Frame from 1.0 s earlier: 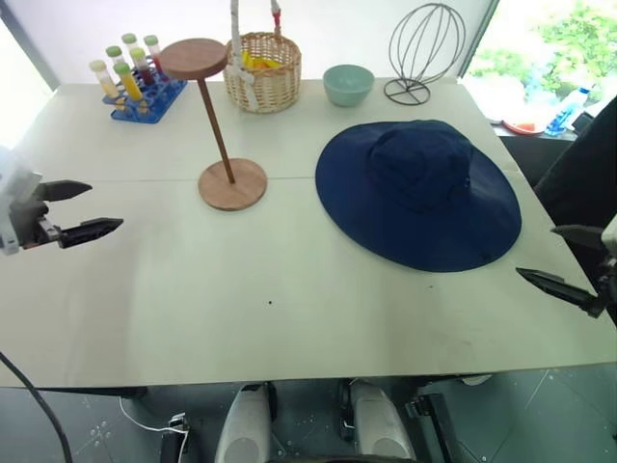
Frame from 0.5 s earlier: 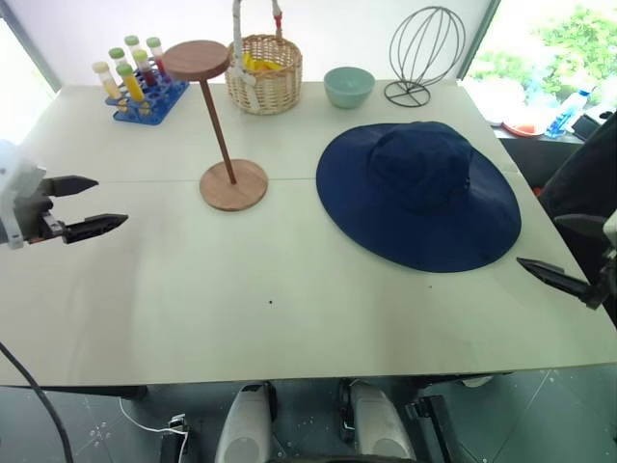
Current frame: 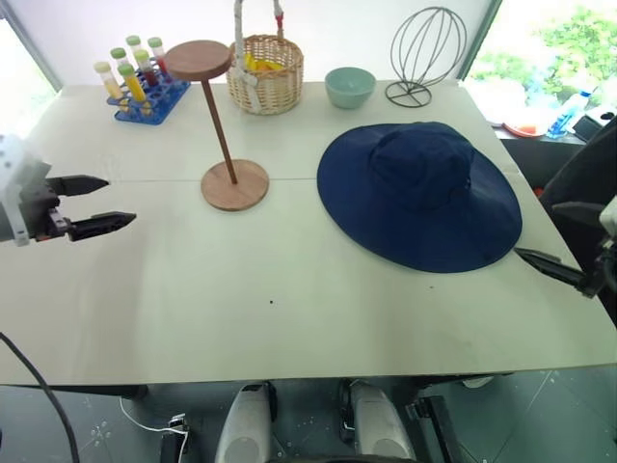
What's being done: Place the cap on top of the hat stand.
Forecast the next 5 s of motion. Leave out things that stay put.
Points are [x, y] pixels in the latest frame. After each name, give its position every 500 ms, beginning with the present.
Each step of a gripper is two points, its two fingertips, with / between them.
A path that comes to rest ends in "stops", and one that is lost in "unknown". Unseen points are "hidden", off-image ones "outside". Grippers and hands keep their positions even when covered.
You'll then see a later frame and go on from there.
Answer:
navy blue wide-brim hat: [418, 193] [418, 193] [418, 193] [415, 190] [409, 184] [407, 182] [406, 181] [391, 148] [358, 69] [284, 43] [190, 49]
left gripper: [110, 183]/[137, 216] [166, 190]/[177, 229] [225, 201]/[221, 245] [237, 200]/[231, 245] [236, 195]/[232, 240] [235, 188]/[232, 234] [234, 185]/[232, 229] [217, 166]/[221, 209] [179, 125]/[193, 163] [147, 116]/[169, 152] [87, 109]/[114, 144]
right gripper: [551, 206]/[514, 249] [503, 221]/[475, 259] [448, 236]/[431, 270] [424, 235]/[412, 264] [412, 235]/[403, 258] [408, 232]/[401, 252] [406, 233]/[402, 241] [405, 182]/[403, 186] [410, 54]/[409, 59] [344, 2]/[343, 7] [290, 0]/[289, 1]

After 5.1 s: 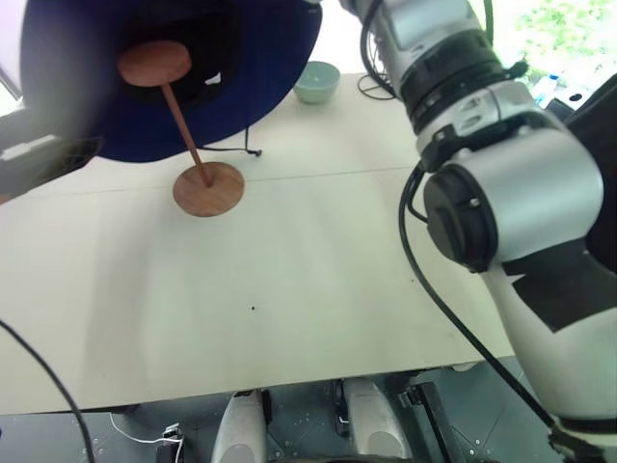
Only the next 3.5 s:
navy blue wide-brim hat: [172, 50] [166, 66] [177, 91] [174, 118] [172, 123] [183, 143] [189, 141] [192, 141]
right gripper: [280, 0]/[279, 0] [264, 1]/[262, 3] [253, 33]/[251, 38] [247, 104]/[246, 108] [244, 147]/[244, 152] [255, 195]/[253, 204] [281, 182]/[277, 215] [365, 132]/[360, 174]

